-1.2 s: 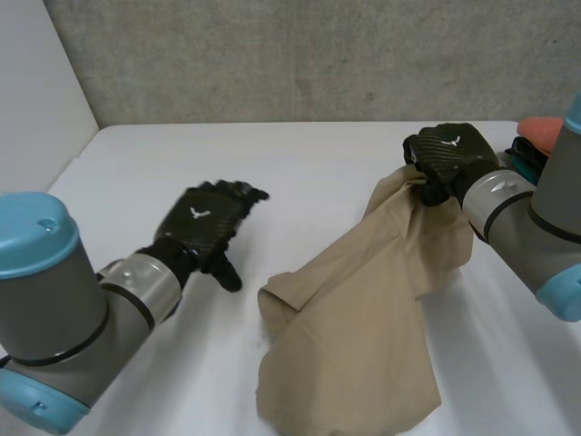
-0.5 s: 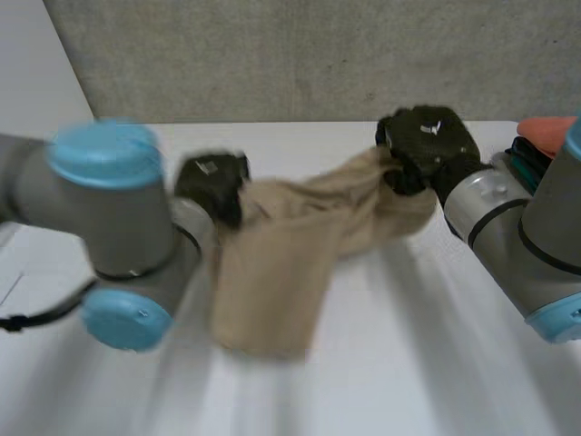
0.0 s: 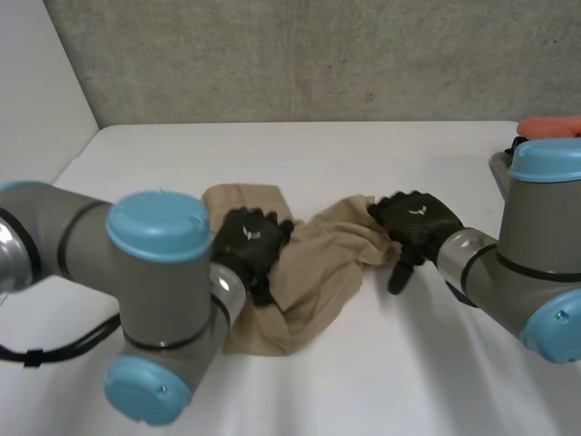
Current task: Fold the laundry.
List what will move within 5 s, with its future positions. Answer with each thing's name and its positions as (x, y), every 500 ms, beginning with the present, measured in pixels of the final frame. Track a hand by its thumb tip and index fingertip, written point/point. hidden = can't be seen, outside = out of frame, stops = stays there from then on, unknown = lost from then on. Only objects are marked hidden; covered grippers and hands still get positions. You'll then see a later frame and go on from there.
tan shorts: (284, 268) (260, 245) (235, 221) (245, 224) (306, 266) (330, 283) (315, 168) (295, 136) (280, 212) (277, 227) (272, 207)
left robot hand: (263, 302)/(290, 226) (224, 218)/(243, 159) (185, 135)/(196, 92) (176, 110)/(187, 64) (211, 173)/(238, 96) (226, 229)/(255, 165) (185, 107)/(202, 81) (160, 107)/(179, 72) (166, 265)/(196, 192) (179, 302)/(197, 253) (139, 221)/(150, 194)
right robot hand: (394, 290)/(370, 210) (419, 275)/(392, 194) (444, 261)/(414, 179) (447, 254)/(417, 171) (417, 257)/(389, 175) (386, 271)/(369, 204) (391, 124)/(382, 91) (394, 101)/(383, 80) (381, 236)/(363, 208) (381, 267)/(363, 238) (407, 203)/(384, 173)

